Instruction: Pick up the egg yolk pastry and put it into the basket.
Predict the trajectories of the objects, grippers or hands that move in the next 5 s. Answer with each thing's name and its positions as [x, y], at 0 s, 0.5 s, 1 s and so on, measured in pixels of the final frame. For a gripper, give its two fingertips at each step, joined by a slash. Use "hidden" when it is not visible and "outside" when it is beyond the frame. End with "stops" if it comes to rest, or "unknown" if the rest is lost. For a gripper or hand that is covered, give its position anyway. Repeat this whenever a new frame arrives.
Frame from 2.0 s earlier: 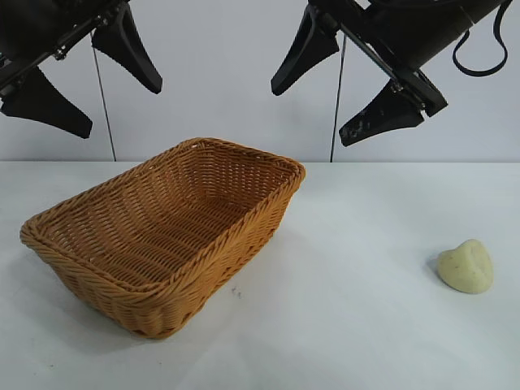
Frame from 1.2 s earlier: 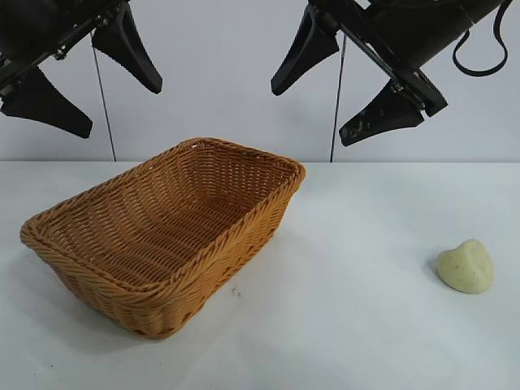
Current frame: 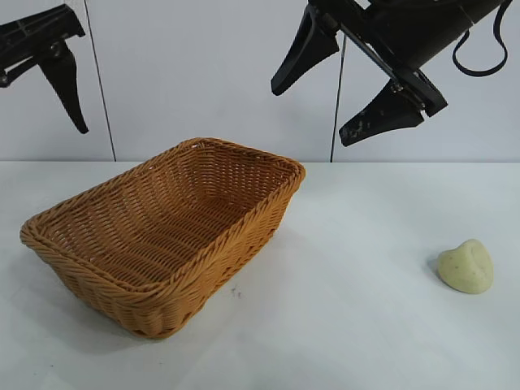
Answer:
brown wicker basket: [164, 234] [164, 234] [164, 234] [164, 234] [177, 236] [190, 223] [201, 212] [218, 237] [223, 248] stops
left gripper: [85, 132]/[0, 175] [102, 208]/[12, 261] [115, 262]/[32, 315] [103, 280]/[50, 325] [89, 284]/[77, 304] [90, 247]/[73, 255] [97, 216]/[76, 213] [115, 236]/[95, 232] [127, 244]/[102, 243] [155, 213]/[89, 227] [156, 140]/[84, 150]

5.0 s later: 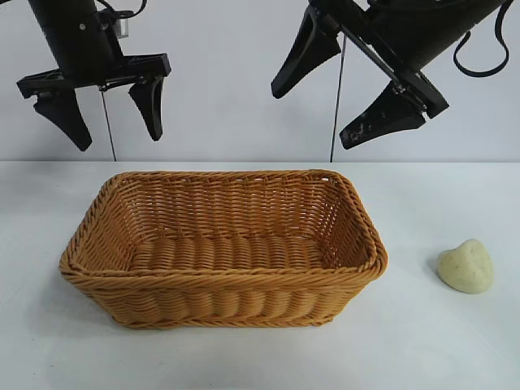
left gripper: [156, 140]/[84, 150] [113, 138]/[40, 141] [59, 134]/[0, 135] outside outside outside outside outside outside outside outside
right gripper: [275, 95]/[344, 145] [275, 95]/[344, 145] [275, 95]/[344, 145] [275, 95]/[344, 145] [275, 95]/[344, 145] [275, 95]/[344, 145] [287, 110]/[357, 151] [382, 147]/[462, 162] [421, 187]/[502, 195] [425, 263]/[502, 266] [454, 266]/[482, 261]

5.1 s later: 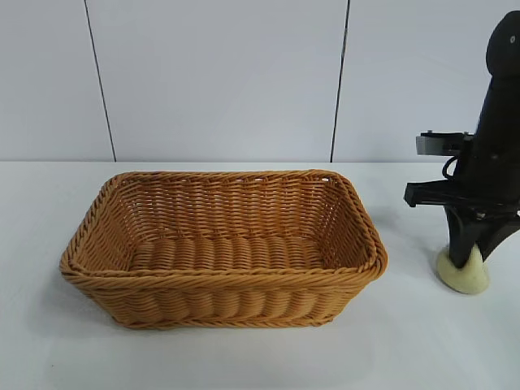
pale yellow egg yolk pastry: [463, 268] [466, 224] [474, 115] [407, 101] [251, 159] [222, 234] [218, 247] stops
right gripper: [458, 266]/[479, 261] [467, 226]/[485, 219] [477, 117]/[494, 111] [408, 103]/[424, 97] [254, 163]/[267, 157] [225, 238]/[238, 231] [185, 214]/[262, 197] [257, 125]/[332, 115] [349, 114]/[425, 112] [414, 115]/[492, 118] outside

